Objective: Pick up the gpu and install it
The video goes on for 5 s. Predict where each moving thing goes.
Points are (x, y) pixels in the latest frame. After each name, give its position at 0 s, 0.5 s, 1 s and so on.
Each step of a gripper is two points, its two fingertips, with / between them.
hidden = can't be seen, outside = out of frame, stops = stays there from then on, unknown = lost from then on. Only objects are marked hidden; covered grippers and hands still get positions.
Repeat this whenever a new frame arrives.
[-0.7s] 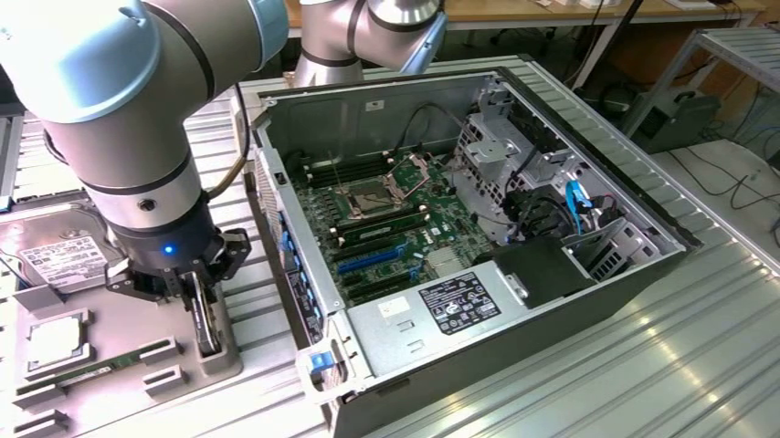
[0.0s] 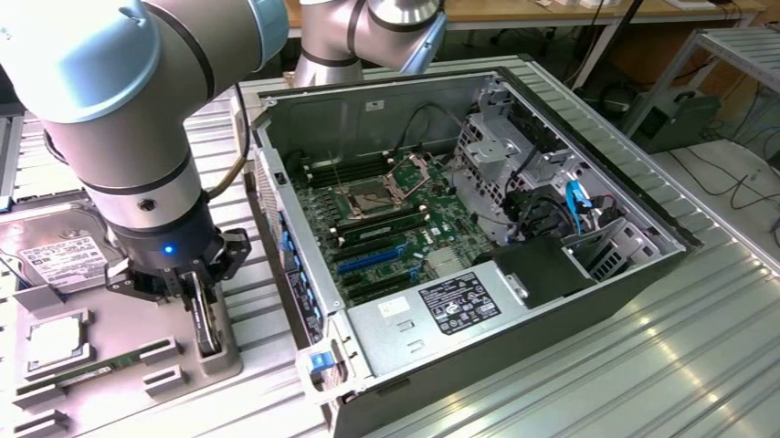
graphics card: (202, 309) (202, 308) (200, 305) (198, 301) (196, 297) (195, 292) (193, 288) (191, 283) (189, 279) (187, 274) (185, 270)
gripper: (211, 297)/(194, 302) (210, 296)/(193, 302) (209, 292)/(191, 297) (207, 288)/(190, 293) (205, 284)/(188, 289) (203, 278)/(185, 284) (201, 273)/(183, 278) (200, 270)/(182, 276) (199, 267)/(180, 273) (198, 263)/(178, 268) (196, 259)/(176, 265)

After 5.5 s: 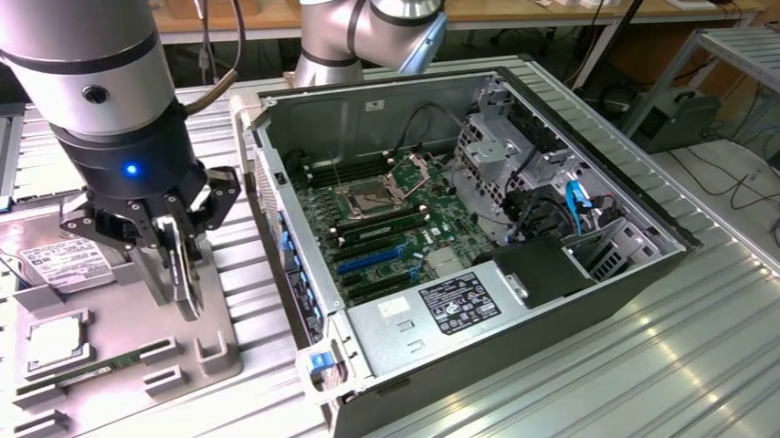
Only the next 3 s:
graphics card: (183, 265) (181, 258) (178, 252) (175, 246) (173, 239) (170, 231) (167, 224)
gripper: (194, 254)/(174, 259) (192, 248)/(172, 254) (189, 241)/(168, 246) (187, 235)/(166, 241) (185, 230)/(163, 235) (183, 224)/(160, 229) (180, 218)/(158, 223)

